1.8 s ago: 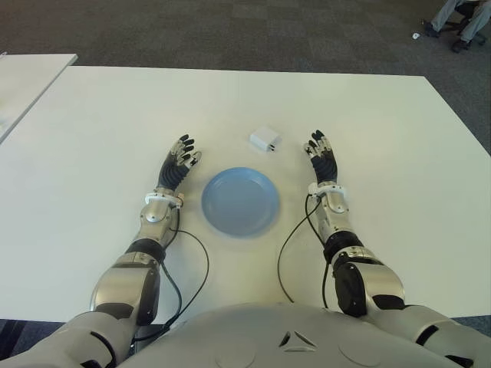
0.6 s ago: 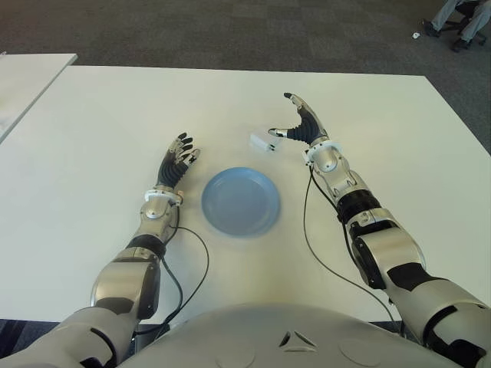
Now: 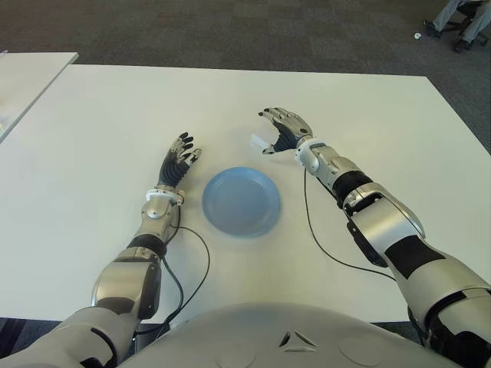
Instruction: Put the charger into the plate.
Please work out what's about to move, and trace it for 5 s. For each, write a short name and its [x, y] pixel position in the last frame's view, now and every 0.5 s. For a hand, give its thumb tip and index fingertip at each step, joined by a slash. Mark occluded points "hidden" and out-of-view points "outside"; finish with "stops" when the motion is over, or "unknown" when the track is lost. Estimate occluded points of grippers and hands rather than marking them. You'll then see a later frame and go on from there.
white charger: [265, 139] [265, 139] [265, 139] [266, 139] [270, 139] [286, 142] [297, 144] [306, 149] [309, 156] [310, 169] [310, 188]
right robot hand: [262, 153]/[259, 113] [267, 163]/[258, 128] [269, 166]/[257, 132] [269, 166]/[257, 132] [273, 165]/[261, 132] [291, 164]/[276, 132] [303, 163]/[288, 133] [312, 168]/[298, 137] [318, 177]/[301, 146] [324, 190]/[303, 158] [331, 210]/[302, 176]

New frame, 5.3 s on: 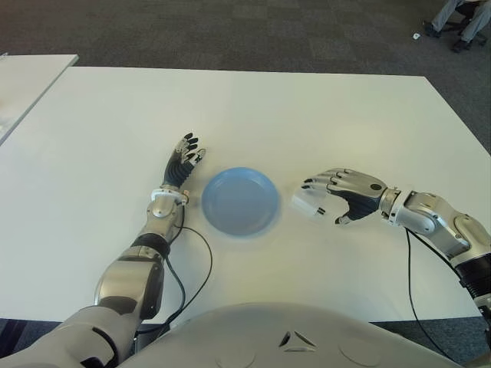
white charger: [309, 200] [309, 200] [309, 200] [304, 202] [297, 204] [292, 205] stops
right robot hand: [335, 222]/[302, 186] [321, 213]/[302, 167] [316, 203]/[312, 152] [306, 207]/[312, 160] [294, 214]/[309, 175] [286, 219]/[308, 186] [290, 218]/[311, 186] [292, 210]/[312, 177] [296, 199]/[315, 162] [296, 196]/[304, 159] [297, 201]/[293, 163]

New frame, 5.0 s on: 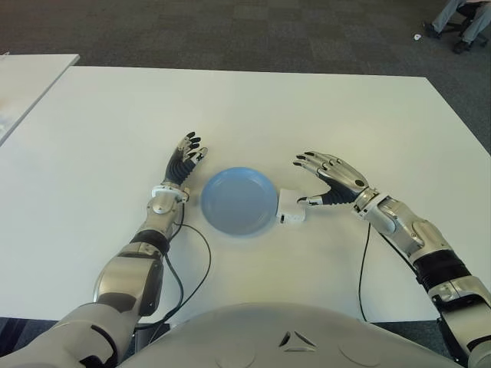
right robot hand: [297, 201]/[293, 163] [304, 210]/[291, 176] [303, 212]/[290, 177] [302, 212]/[289, 179] [299, 211]/[290, 179] [298, 211]/[292, 179] [296, 211]/[292, 180] [294, 213]/[292, 182] [292, 215]/[291, 184] [291, 217]/[291, 185] [290, 220]/[290, 185]

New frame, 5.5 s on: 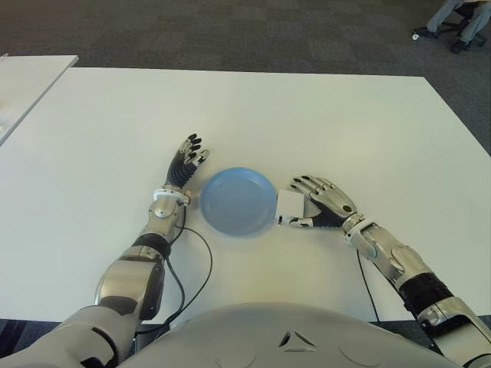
white charger: [290, 208] [290, 207] [289, 207] [290, 205] [291, 203] [292, 202] [292, 200] [290, 197] [289, 197] stops
right robot hand: [289, 222]/[290, 185] [289, 222]/[290, 184] [290, 222]/[291, 182] [294, 219]/[300, 183] [296, 216]/[307, 185] [298, 213]/[306, 184] [299, 211]/[305, 184] [292, 209]/[295, 182] [287, 212]/[284, 180] [288, 214]/[282, 183] [289, 218]/[278, 186]

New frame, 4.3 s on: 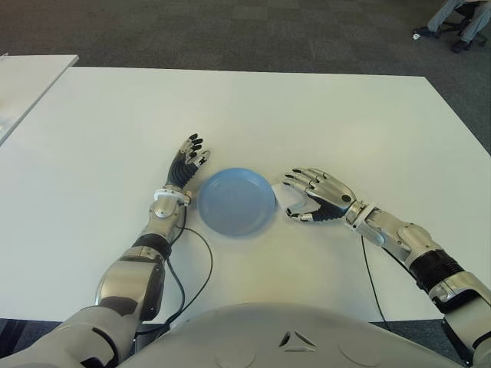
right robot hand: [288, 213]/[283, 182] [289, 217]/[279, 185] [290, 217]/[276, 185] [289, 212]/[273, 180] [287, 209]/[271, 177] [280, 204]/[269, 169] [272, 197]/[272, 163] [266, 190]/[281, 160] [266, 190]/[287, 163] [266, 195]/[287, 169] [265, 201]/[288, 175]

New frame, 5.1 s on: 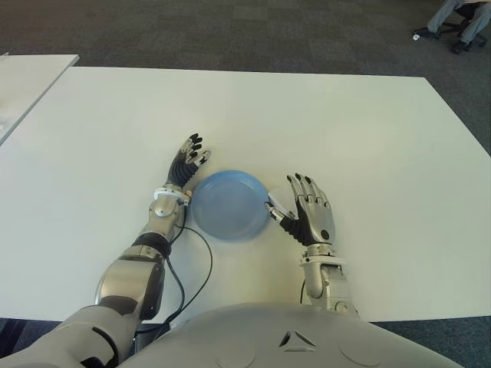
right robot hand: [265, 202]/[288, 176] [269, 212]/[289, 186] [276, 196]/[296, 171] [276, 193]/[297, 168] [276, 189]/[296, 164] [276, 188]/[298, 163] [276, 189]/[298, 165] [273, 196]/[293, 171] [271, 201]/[289, 177] [269, 205]/[288, 181] [269, 207]/[287, 183]

